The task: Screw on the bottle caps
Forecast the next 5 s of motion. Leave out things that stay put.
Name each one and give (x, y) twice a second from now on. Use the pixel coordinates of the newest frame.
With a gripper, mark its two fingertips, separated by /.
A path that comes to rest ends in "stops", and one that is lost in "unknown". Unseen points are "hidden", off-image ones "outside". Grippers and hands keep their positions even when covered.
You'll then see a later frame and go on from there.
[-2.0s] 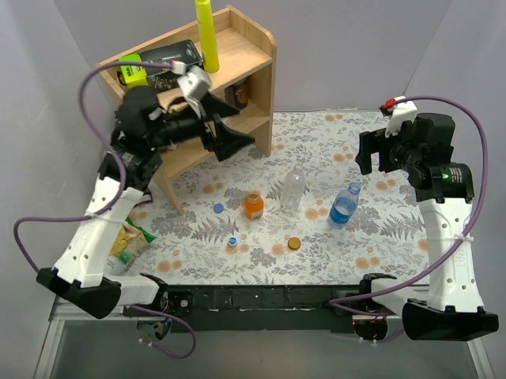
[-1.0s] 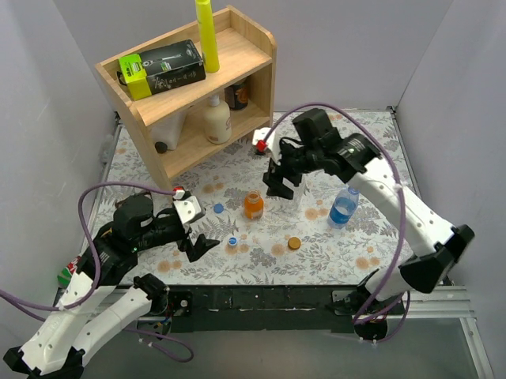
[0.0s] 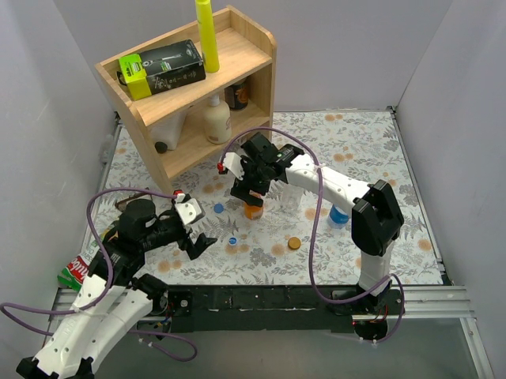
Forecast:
orange juice bottle: (253, 206) (250, 209) (246, 212) (243, 213) (240, 210) (234, 208) (229, 203) (227, 203) (227, 203) (226, 204) (231, 223)
gold bottle cap: (294, 243) (294, 243) (294, 243) (294, 243) (294, 243) (294, 243) (294, 243) (294, 243) hidden hidden (271, 207)
robot's left gripper: (202, 209)/(218, 238) (207, 210)/(221, 239) (224, 208)/(236, 234) (237, 203)/(246, 229) (242, 209)/(247, 228) (237, 208)/(244, 225) (231, 205)/(239, 222) (228, 206)/(236, 221) (227, 206)/(236, 221) (226, 207)/(235, 222) (233, 224)/(238, 241)
robot's right gripper: (249, 204)/(254, 182) (252, 199)/(254, 189) (251, 206)/(252, 195) (245, 208)/(246, 197) (241, 209)/(241, 197) (266, 221)/(267, 195) (299, 245)/(297, 225) (298, 247)/(292, 229) (296, 247)/(290, 233) (296, 251)/(291, 239) (281, 224)/(278, 212)

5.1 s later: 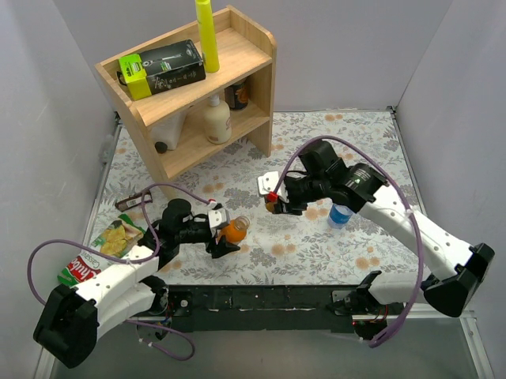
orange juice bottle: (233, 231) (242, 232) (241, 233) (240, 233) (242, 231) (240, 228) (238, 225) (233, 219) (239, 227) (241, 238) (240, 238)
gold bottle cap: (271, 207) (252, 226) (250, 226) hidden hidden (246, 216) (244, 214) hidden (247, 215) hidden hidden
robot's left gripper: (237, 228)/(240, 247) (248, 227)/(251, 247) (248, 226)/(251, 246) (247, 224)/(250, 245) (247, 222)/(251, 241) (242, 222)/(249, 239) (239, 218)/(248, 234) (235, 211)/(246, 226) (244, 227)/(249, 244) (246, 234)/(247, 254) (247, 233)/(248, 253)
robot's right gripper: (272, 212)/(270, 198) (256, 231)/(252, 218) (252, 229)/(247, 216) (252, 231)/(246, 218) (251, 228)/(248, 214) (247, 222)/(248, 211) (243, 217)/(245, 206) (239, 212)/(247, 189) (268, 227)/(263, 200) (261, 240)/(247, 220) (258, 239)/(247, 223)

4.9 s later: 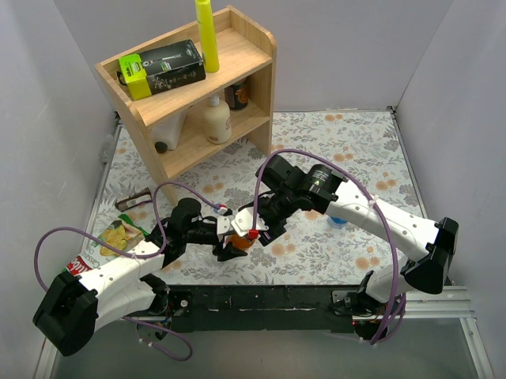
orange juice bottle: (240, 238) (239, 235) (236, 225) (236, 225) (241, 235) (239, 238) (239, 236) (238, 228) (234, 225) (236, 239) (236, 242)
gold bottle cap: hidden hidden (243, 214) (244, 214) (251, 228) hidden hidden (244, 214) (242, 215) (246, 231) hidden
robot's left gripper: (247, 233)/(248, 253) (247, 232)/(248, 252) (234, 218)/(242, 235) (236, 222)/(243, 239) (244, 232)/(245, 252) (245, 232)/(246, 252) (245, 230)/(247, 249) (238, 226)/(244, 243) (234, 218)/(241, 236) (240, 236)/(240, 255) (241, 236)/(241, 256)
robot's right gripper: (258, 239)/(247, 223) (256, 236)/(248, 224) (244, 217)/(244, 208) (261, 223)/(259, 201) (259, 234)/(246, 213) (258, 236)/(246, 221) (256, 232)/(248, 220) (250, 225)/(248, 214) (254, 230)/(251, 206) (259, 241)/(246, 220) (256, 240)/(245, 226)

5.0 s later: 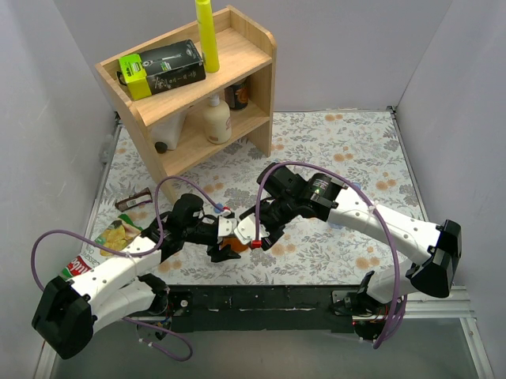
orange juice bottle: (236, 242) (236, 241) (236, 227) (233, 218) (233, 216) (233, 215) (233, 213) (273, 178) (350, 134) (360, 153) (357, 160)
gold bottle cap: hidden hidden (243, 210) hidden (236, 205) (237, 204) (237, 200) (240, 183) hidden hidden hidden
robot's left gripper: (241, 236)/(241, 256) (242, 236)/(242, 256) (236, 222)/(242, 240) (229, 211)/(239, 227) (228, 209)/(238, 226) (236, 214)/(245, 231) (238, 212)/(246, 228) (232, 195)/(248, 219) (231, 185)/(248, 206) (232, 187)/(249, 207) (231, 191)/(248, 211)
robot's right gripper: (256, 240)/(245, 226) (251, 235)/(249, 232) (248, 221)/(246, 213) (236, 208)/(238, 201) (252, 200)/(256, 183) (237, 207)/(237, 186) (235, 208)/(234, 198) (273, 124)/(276, 113) (348, 120)/(357, 114) (366, 140)/(376, 135) (359, 150)/(367, 145)

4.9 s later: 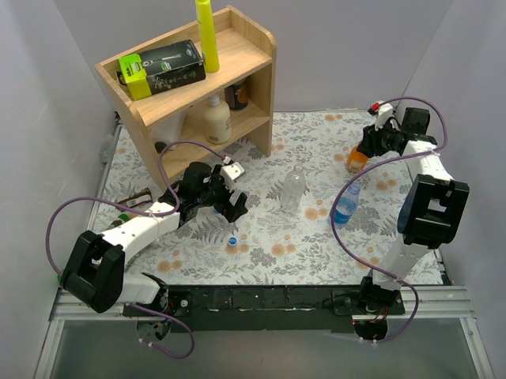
blue-labelled water bottle: (344, 206) (344, 206) (344, 206) (344, 206) (343, 206) (343, 205) (342, 205) (342, 206) (342, 202) (339, 198) (333, 207)
robot's left gripper: (231, 190)/(248, 210) (232, 192)/(248, 212) (233, 192)/(248, 212) (233, 194)/(249, 213) (234, 195)/(249, 214) (234, 195)/(249, 215) (235, 195)/(250, 215) (235, 195)/(250, 215) (237, 194)/(250, 216) (274, 196)/(281, 226) (315, 203)/(320, 233)
robot's right gripper: (359, 148)/(368, 144) (357, 157)/(365, 151) (357, 150)/(374, 139) (340, 172)/(355, 156) (338, 185)/(350, 168) (338, 175)/(349, 161) (338, 177)/(351, 161) (337, 189)/(349, 174) (338, 191)/(345, 183) (332, 187)/(337, 176) (324, 189)/(328, 179)

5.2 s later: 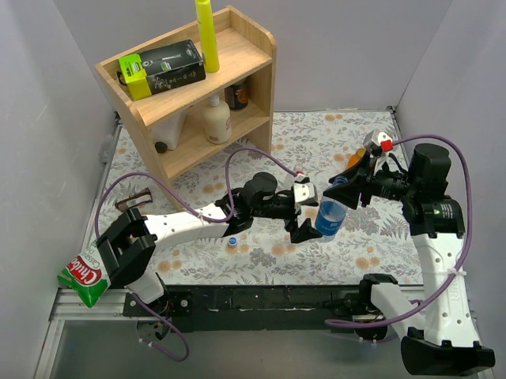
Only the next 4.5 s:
blue-labelled water bottle: (331, 211) (328, 206) (327, 202) (327, 200) (254, 180) (179, 159) (154, 162) (152, 162) (154, 162) (160, 162)
robot's left gripper: (318, 205)/(323, 236) (319, 207)/(324, 237) (326, 205)/(331, 232) (328, 210)/(330, 219) (275, 187)/(277, 192) (192, 156)/(196, 161) (164, 161)/(169, 164) (163, 165)/(168, 168) (166, 167)/(171, 170) (172, 168)/(177, 172)
robot's right gripper: (324, 190)/(329, 180) (324, 180)/(330, 170) (323, 178)/(328, 170) (323, 178)/(328, 170) (338, 147)/(356, 119) (247, 184)/(248, 167) (229, 213)/(228, 196) (221, 215)/(221, 201) (218, 213)/(219, 203) (223, 216)/(223, 208)

